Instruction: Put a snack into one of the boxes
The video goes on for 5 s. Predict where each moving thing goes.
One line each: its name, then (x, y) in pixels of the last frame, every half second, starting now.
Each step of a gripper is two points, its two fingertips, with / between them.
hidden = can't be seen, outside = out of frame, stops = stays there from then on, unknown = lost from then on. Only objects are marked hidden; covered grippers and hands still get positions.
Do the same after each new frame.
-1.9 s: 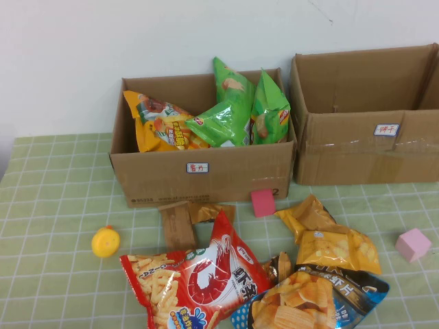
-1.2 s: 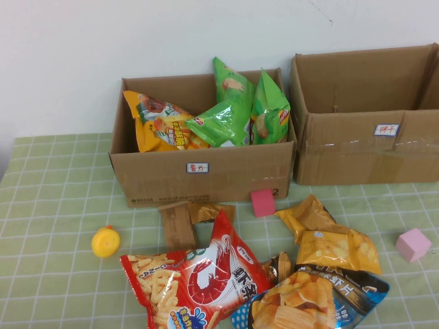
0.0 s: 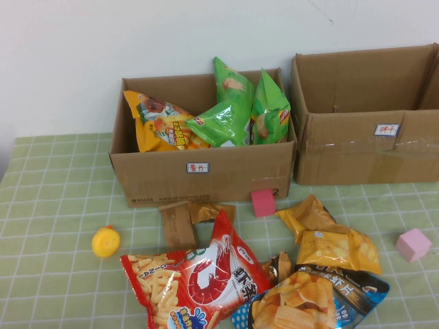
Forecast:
yellow snack packet: (327, 250) (327, 250) (327, 250) (327, 250) (327, 250) (327, 250) (327, 250) (326, 251) (325, 252) (336, 184) hidden
small yellow snack packet: (362, 251) (362, 251) (362, 251) (362, 251) (362, 251) (362, 251) (363, 251) (364, 250) (371, 248) stops
robot's left gripper: outside outside outside outside outside outside (2, 304)/(2, 304) (11, 308)/(11, 308) (12, 309)/(12, 309) (18, 312)/(18, 312) (19, 313)/(19, 313)
robot's right gripper: outside outside outside outside (423, 278)/(423, 278) (421, 227)/(421, 226) (330, 259)/(358, 232) (308, 264)/(333, 239) (314, 256)/(323, 247) (328, 179)/(339, 170) (399, 58)/(415, 57)

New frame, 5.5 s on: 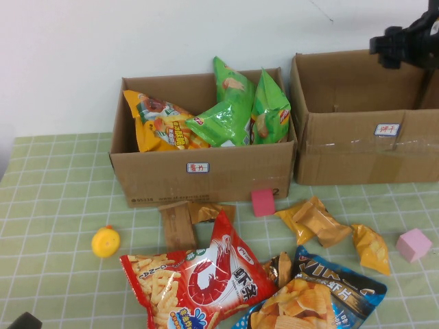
small yellow snack packet: (371, 248) (371, 248) (371, 248) (371, 248) (370, 248) (367, 247) (370, 242) (380, 154) (377, 61) hidden hidden
robot's left gripper: (34, 320)/(34, 320) (40, 324)/(40, 324) (40, 324)/(40, 324) outside/(47, 328) (47, 328)/(47, 328) (47, 328)/(47, 328) (47, 328)/(47, 328) (47, 328)/(47, 328) (49, 327)/(49, 327) (52, 322)/(52, 322) (52, 322)/(52, 322)
robot's right gripper: (385, 58)/(416, 57) outside (438, 192)/(438, 192) (379, 232)/(380, 231) (342, 251)/(378, 238) (342, 250)/(370, 241) (359, 255)/(382, 247) (377, 188)/(389, 183) (368, 57)/(383, 54) (386, 96)/(400, 95) outside

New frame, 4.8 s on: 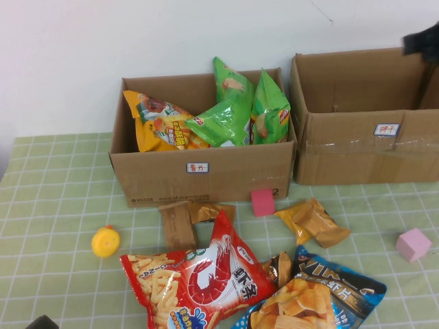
robot's left gripper: (52, 322)/(52, 322) (52, 322)/(52, 322) (52, 322)/(52, 322) (52, 322)/(52, 322) (53, 323)/(53, 323) (53, 323)/(54, 323) (53, 323)/(54, 323) (50, 323)/(50, 323) outside outside outside
robot's right gripper: (430, 52)/(430, 52) outside outside outside outside outside stops

